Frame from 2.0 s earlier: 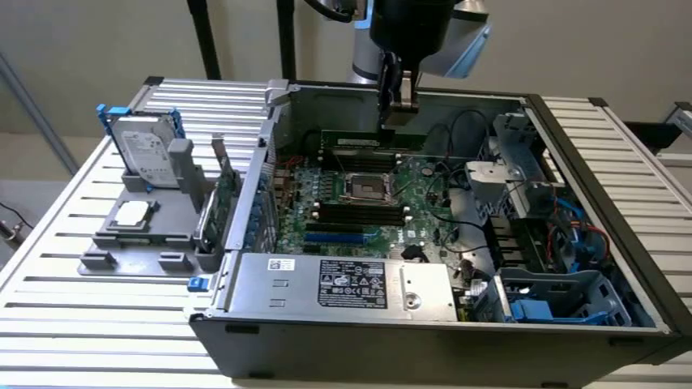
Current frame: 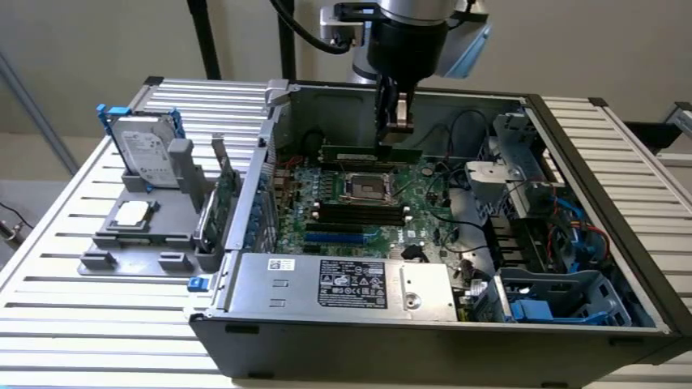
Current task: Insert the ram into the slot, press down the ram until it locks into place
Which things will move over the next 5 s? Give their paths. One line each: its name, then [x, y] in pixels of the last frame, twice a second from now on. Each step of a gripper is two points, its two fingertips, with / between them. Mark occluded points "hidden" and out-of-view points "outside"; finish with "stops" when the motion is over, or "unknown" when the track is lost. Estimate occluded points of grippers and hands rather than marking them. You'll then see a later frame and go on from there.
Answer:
green RAM stick: [371, 156] [370, 160] [370, 165] [370, 169] [369, 173] [368, 177] [368, 181] [367, 185] [367, 189] [366, 194] [365, 198]
gripper: [382, 145]/[383, 146] [381, 151]/[382, 152] [381, 156]/[381, 157] [380, 161]/[380, 162] [379, 165]/[379, 166] [378, 169]/[378, 170] [377, 173]/[377, 174] [376, 178]/[376, 179] [376, 183]/[376, 184] [375, 188]/[375, 189] [374, 192]/[374, 194]

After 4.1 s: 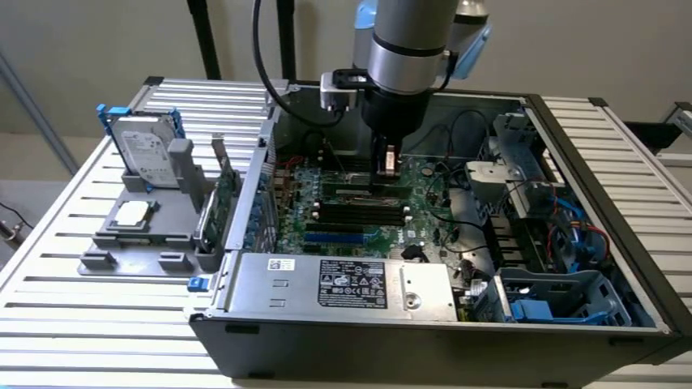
green RAM stick: [367, 190] [365, 194] [365, 199] [364, 202] [364, 204] [364, 205] stops
gripper: [376, 184]/[376, 185] [375, 189]/[375, 190] [374, 193]/[374, 195] [373, 197]/[374, 198] [373, 198]/[373, 199] [373, 199]/[373, 200] stops

